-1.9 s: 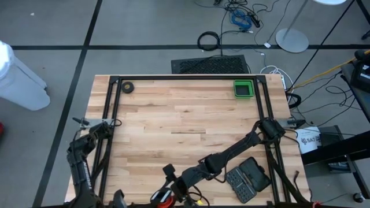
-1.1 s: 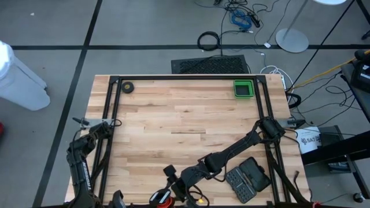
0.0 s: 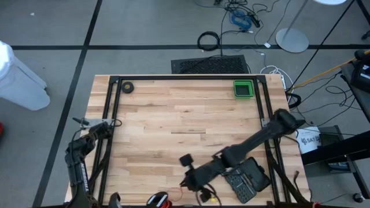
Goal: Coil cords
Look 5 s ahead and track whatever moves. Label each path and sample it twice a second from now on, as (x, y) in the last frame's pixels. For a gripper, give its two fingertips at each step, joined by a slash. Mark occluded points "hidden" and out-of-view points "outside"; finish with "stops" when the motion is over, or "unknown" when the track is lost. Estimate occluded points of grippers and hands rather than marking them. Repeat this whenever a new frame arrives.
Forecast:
spool of red wire: (159, 202) (159, 204) (164, 205) (181, 204) (197, 204) (198, 203) hidden hidden hidden hidden hidden
robot's right gripper: (180, 185)/(180, 185) (199, 170)/(199, 170) (211, 177)/(211, 177) (217, 191)/(217, 191) (222, 205)/(222, 205) (221, 205)/(221, 205) (210, 207)/(210, 207) (196, 194)/(196, 194) (196, 197)/(196, 197) (199, 196)/(198, 194) (200, 196)/(198, 191)

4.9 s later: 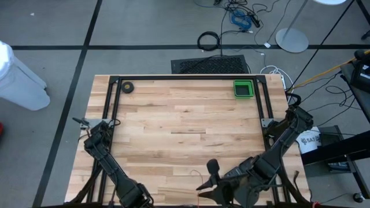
spool of red wire: hidden hidden hidden hidden (188, 207) (187, 207) (189, 195) (195, 167) (210, 139) (216, 121) (213, 108)
robot's left gripper: outside outside outside outside outside outside outside (188, 171)/(188, 171) (200, 136)/(200, 136) (212, 125)/(212, 125) (206, 109)/(206, 109)
robot's right gripper: (198, 194)/(197, 190) (207, 198)/(205, 189) outside outside/(185, 202) (196, 207)/(194, 201) outside/(192, 203) (192, 205)/(192, 205) (197, 173)/(197, 173) (210, 141)/(210, 141) (222, 126)/(222, 126) (225, 108)/(225, 108)

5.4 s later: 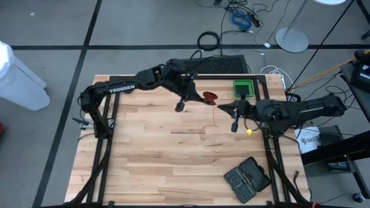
spool of red wire: (210, 98) (206, 96) (196, 103) (196, 110) (197, 118) (199, 123) (202, 126) (203, 130) (203, 134) (203, 140) (194, 150)
robot's left gripper: (202, 101)/(202, 101) (200, 100)/(200, 100) (190, 106)/(190, 106) (185, 115)/(185, 115) (189, 122)/(189, 122) (189, 124)/(189, 124) (194, 129)/(194, 129) (194, 132)/(194, 132) (196, 135)/(196, 135) (196, 140)/(196, 141) (191, 148)/(191, 148)
robot's right gripper: (218, 107)/(218, 107) (209, 113)/(209, 113) (212, 117)/(212, 117) (208, 114)/(208, 114) (201, 114)/(201, 114) (198, 111)/(198, 111) (197, 115)/(197, 115) (198, 120)/(198, 120) (199, 123)/(198, 119) (199, 122)/(199, 118) (211, 122)/(209, 117)

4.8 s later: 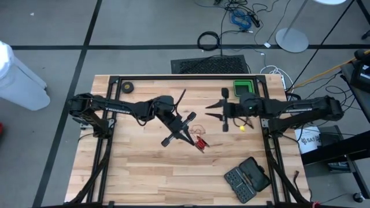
spool of red wire: (201, 144) (186, 156) (185, 153) (187, 148) (187, 148) (187, 148) (188, 148) (187, 150) (187, 151) (192, 144) (201, 130)
robot's left gripper: (194, 144)/(194, 145) (179, 155)/(179, 155) (180, 151)/(180, 151) (181, 147)/(181, 147) (181, 147)/(181, 147) (182, 147)/(182, 147) (183, 146)/(183, 146) (183, 146)/(183, 146) (181, 152)/(180, 152) (186, 145)/(185, 145) (194, 134)/(194, 134)
robot's right gripper: (205, 113)/(205, 108) (209, 132)/(207, 128) (192, 138)/(190, 134) (187, 143)/(184, 138) (186, 143)/(183, 140) (186, 143)/(183, 139) (185, 143)/(184, 140) (184, 139)/(184, 139) (180, 131)/(180, 131) (181, 134)/(181, 134) (190, 136)/(190, 136)

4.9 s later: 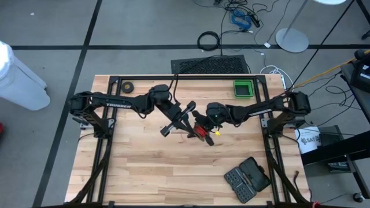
spool of red wire: (201, 131) (202, 128) (203, 124) (203, 124) (202, 126) (201, 129) (202, 130) (203, 128) (203, 129) (203, 135) (202, 143)
robot's left gripper: (194, 134)/(194, 134) (194, 130)/(194, 130) (196, 127)/(196, 127) (196, 126)/(196, 126) (195, 128)/(195, 128) (194, 129)/(194, 129) (195, 134)/(195, 134) (197, 129)/(197, 129) (196, 128)/(196, 128) (196, 133)/(195, 133) (194, 145)/(194, 145)
robot's right gripper: (187, 136)/(187, 136) (199, 131)/(199, 131) (208, 133)/(208, 133) (212, 130)/(212, 130) (215, 120)/(215, 120) (219, 111)/(219, 111) (214, 115)/(214, 115) (216, 126)/(216, 126) (220, 127)/(220, 127) (218, 117)/(218, 117) (204, 114)/(204, 114)

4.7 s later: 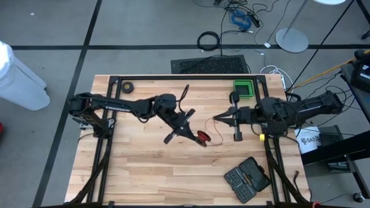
spool of red wire: (203, 138) (202, 147) (201, 156) (198, 162) (196, 161) (196, 163) (195, 163) (198, 155) (203, 141) (199, 133) (197, 129)
robot's left gripper: (195, 139)/(195, 140) (194, 147)/(194, 147) (193, 157)/(193, 157) (191, 164)/(190, 164) (188, 160)/(188, 160) (188, 162)/(188, 162) (189, 162)/(188, 162) (191, 158)/(191, 158) (195, 143)/(195, 143) (191, 132)/(191, 132) (190, 130)/(190, 130)
robot's right gripper: (213, 118)/(213, 118) (202, 111)/(202, 111) (197, 109)/(197, 109) (184, 117)/(184, 117) (197, 108)/(197, 108) (200, 111)/(200, 111) (195, 118)/(195, 118) (193, 124)/(193, 124) (199, 129)/(199, 129) (205, 137)/(205, 137) (212, 139)/(212, 139)

